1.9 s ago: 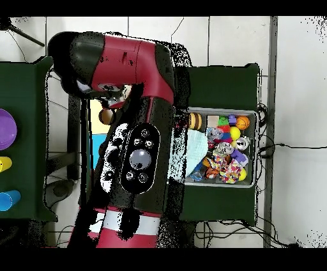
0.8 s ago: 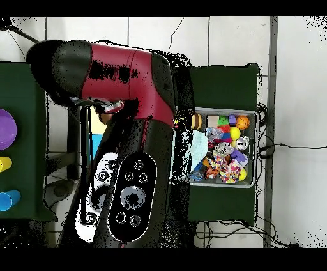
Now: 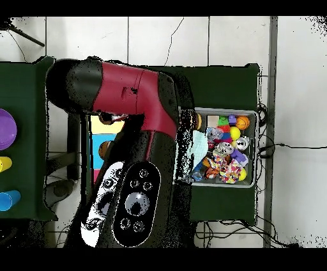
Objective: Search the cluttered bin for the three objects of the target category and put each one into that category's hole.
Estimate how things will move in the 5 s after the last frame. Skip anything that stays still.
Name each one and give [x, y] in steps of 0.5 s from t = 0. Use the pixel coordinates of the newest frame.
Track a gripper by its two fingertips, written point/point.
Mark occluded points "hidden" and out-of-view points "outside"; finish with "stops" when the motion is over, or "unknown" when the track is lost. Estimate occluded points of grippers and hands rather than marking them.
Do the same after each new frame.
cream cloth: [128, 111] [123, 113] hidden [122, 114] hidden [117, 114] [115, 114] stops
gripper: [125, 105]/[125, 105] [123, 112]/[123, 112] [120, 112]/[120, 112] [123, 113]/[123, 113] [123, 119]/[123, 119] [106, 118]/[106, 118] [92, 115]/[92, 115] [95, 112]/[95, 112] [100, 111]/[100, 111] [104, 114]/[104, 114] [110, 121]/[110, 121]

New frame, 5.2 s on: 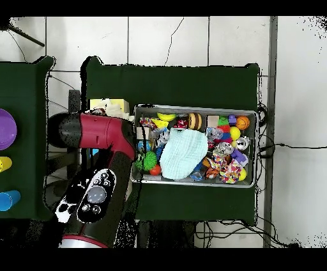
gripper: [114, 121]/[114, 121] [115, 117]/[115, 117] [115, 115]/[115, 115] [117, 111]/[117, 111] [117, 111]/[117, 111] [115, 109]/[118, 114] [115, 109]/[119, 115] [115, 109]/[119, 115] [115, 110]/[118, 115] [112, 111]/[115, 117] [106, 112]/[110, 120]

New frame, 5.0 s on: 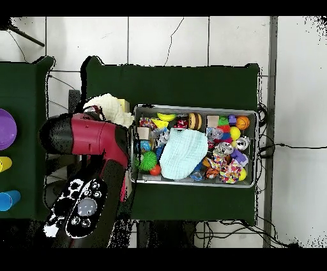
gripper: [106, 112]/[111, 120] [106, 109]/[111, 120] [102, 120]/[107, 131] [102, 118]/[107, 130] [113, 100]/[118, 112] [125, 90]/[130, 101] [134, 90]/[134, 90] [126, 86]/[126, 86] [122, 73]/[122, 73] [133, 70]/[133, 70] [134, 65]/[134, 65]

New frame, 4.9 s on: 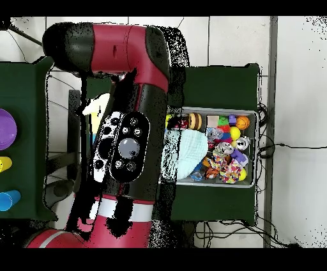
gripper: [134, 65]/[134, 65] [135, 66]/[135, 66] [133, 69]/[133, 69] [129, 74]/[129, 74] [128, 78]/[128, 78] [130, 88]/[130, 88] [123, 93]/[123, 93] [113, 95]/[113, 95] [107, 93]/[107, 93] [107, 88]/[107, 88] [109, 89]/[109, 89]

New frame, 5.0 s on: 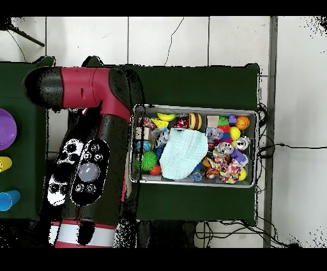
gripper: [109, 89]/[109, 89] [110, 89]/[110, 89] [119, 98]/[119, 98] [123, 102]/[123, 102] [124, 104]/[124, 104] [122, 107]/[122, 107] [111, 112]/[111, 112] [107, 112]/[107, 112] [119, 107]/[119, 107] [135, 102]/[135, 102] [137, 105]/[137, 105]

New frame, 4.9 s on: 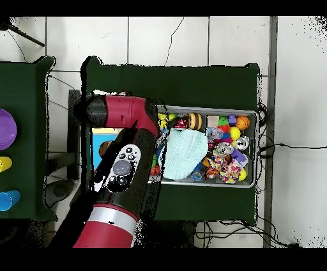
gripper: [138, 104]/[138, 104] [128, 110]/[128, 110] [116, 114]/[116, 114] [104, 112]/[104, 112] [104, 112]/[104, 112] [107, 115]/[107, 115] [110, 121]/[110, 121] [109, 120]/[109, 120] [104, 119]/[104, 119] stops

